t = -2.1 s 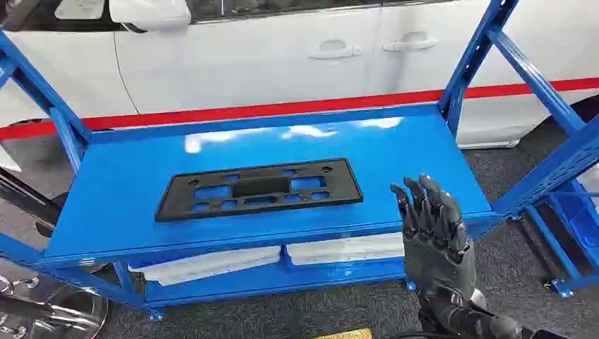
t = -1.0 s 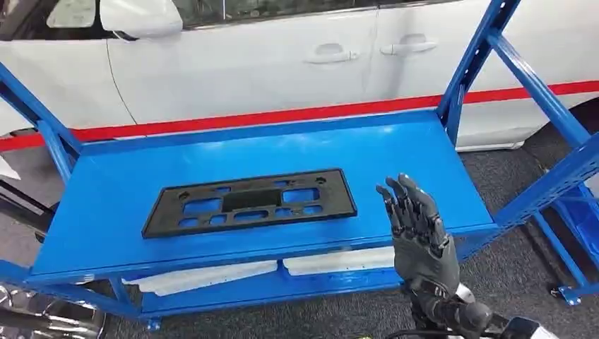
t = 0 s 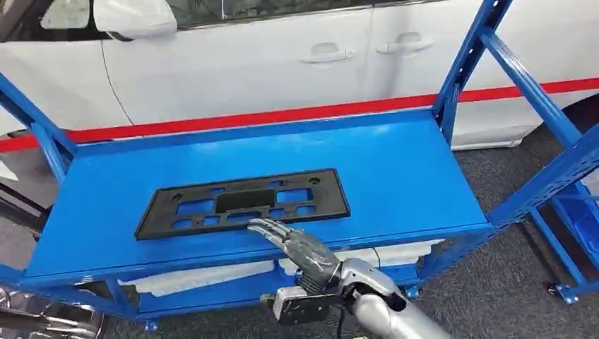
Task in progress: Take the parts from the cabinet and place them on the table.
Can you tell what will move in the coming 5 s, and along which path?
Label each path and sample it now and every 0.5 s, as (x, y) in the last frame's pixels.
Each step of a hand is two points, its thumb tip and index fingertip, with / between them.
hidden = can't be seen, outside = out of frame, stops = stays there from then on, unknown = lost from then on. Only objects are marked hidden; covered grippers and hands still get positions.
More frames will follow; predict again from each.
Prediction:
black license plate holder: (243, 204) (249, 205) (243, 206) (245, 206) (245, 206) (248, 204) (251, 203) (242, 192) (238, 167) (291, 133) (359, 185)
right robot hand: (265, 299)/(248, 227) (256, 288)/(229, 226) (234, 265)/(203, 213) (228, 244)/(194, 198) (233, 237)/(198, 200) (241, 231)/(219, 201) (249, 225)/(240, 202) (251, 212)/(245, 192) (258, 196)/(254, 173) (305, 198)/(321, 172) (340, 274)/(367, 246)

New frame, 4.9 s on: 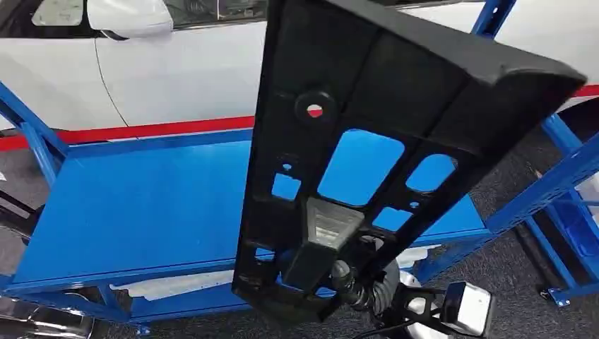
black license plate holder: (360, 178) (354, 215) (342, 251) (326, 286) (314, 315) (314, 323) (327, 328) (327, 331) (319, 328) (315, 314) (310, 281)
right robot hand: (340, 269)/(367, 243) (343, 296)/(367, 260) (341, 314)/(366, 277) (336, 325)/(364, 294) (333, 334)/(363, 308) (342, 338)/(365, 314) (348, 336)/(372, 307) (345, 322)/(366, 287) (339, 298)/(356, 256) (344, 294)/(362, 248) (345, 294)/(362, 247)

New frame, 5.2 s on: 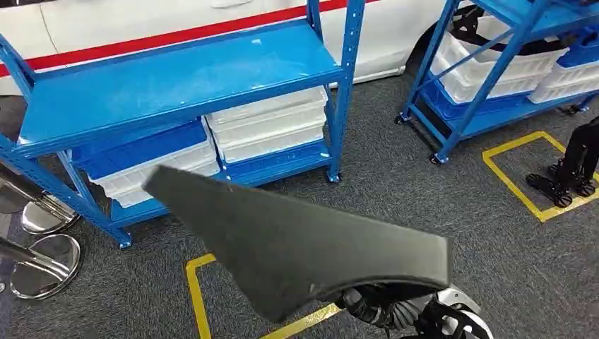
black license plate holder: (307, 262) (302, 311) (299, 310) (306, 299) (323, 286) (370, 243) (383, 242) (381, 246) (375, 248) (365, 247) (333, 259)
right robot hand: (344, 296)/(360, 248) (337, 300)/(353, 255) (328, 297)/(339, 255) (335, 295)/(347, 253) (354, 302)/(367, 259) (378, 305)/(402, 274) (388, 307)/(411, 274) (387, 312)/(410, 279) (383, 315)/(406, 280) (376, 316)/(399, 279) (355, 326)/(373, 286)

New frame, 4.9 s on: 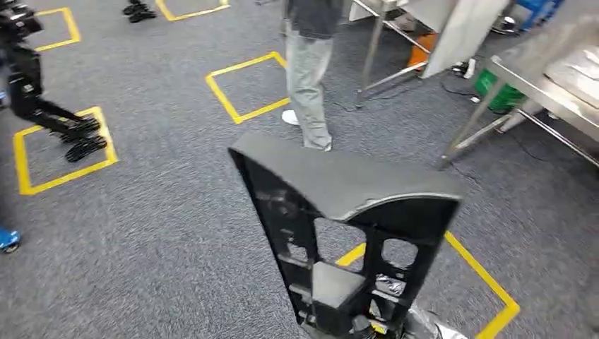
black license plate holder: (341, 255) (306, 275) (303, 274) (349, 250) (388, 234) (402, 215) (399, 222) (395, 225) (390, 227) (391, 225) (392, 221)
right robot hand: (360, 323)/(379, 283) (338, 337)/(353, 298) (330, 336)/(347, 298) (343, 327)/(373, 289) (361, 319)/(395, 296) (375, 302)/(414, 279) (373, 307)/(412, 280) (373, 307)/(412, 277) (372, 308)/(410, 276) (372, 305)/(410, 274) (373, 303)/(411, 273)

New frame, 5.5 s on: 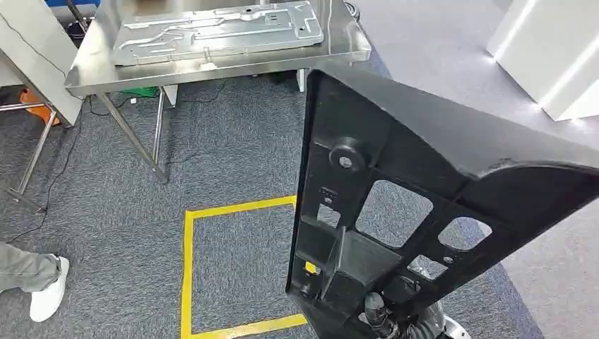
black license plate holder: (393, 218) (378, 229) (380, 222) (381, 220) (387, 218) (396, 221) (405, 223) (405, 221) (404, 219) (405, 219) (410, 219)
right robot hand: (373, 301)/(412, 272) (367, 301)/(397, 267) (369, 294)/(399, 259) (370, 293)/(401, 259) (373, 293)/(405, 261) (380, 296)/(414, 265) (387, 299)/(423, 270) (386, 297)/(423, 267) (386, 296)/(422, 265) (386, 296)/(423, 265) (388, 294)/(427, 264)

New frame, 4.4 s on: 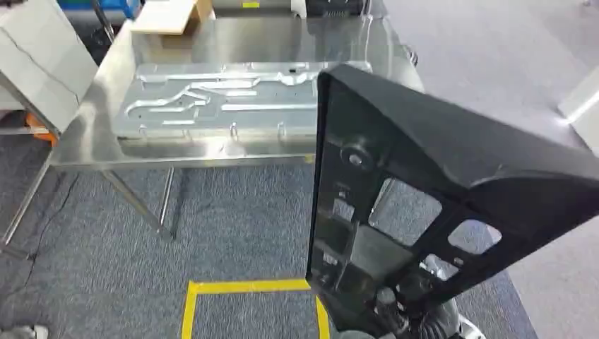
black license plate holder: (403, 219) (410, 219) (411, 219) (412, 219) (420, 213) (431, 203) (444, 179) (460, 135) (428, 123) (383, 119) (339, 114)
right robot hand: (386, 296)/(422, 265) (387, 294)/(427, 264) (388, 295)/(429, 265) (390, 295)/(430, 267) (396, 289)/(436, 263) (404, 280)/(444, 257) (418, 254)/(456, 233) (441, 201)/(474, 184) (426, 178)/(446, 159) (401, 162)/(408, 140) (376, 145)/(369, 122)

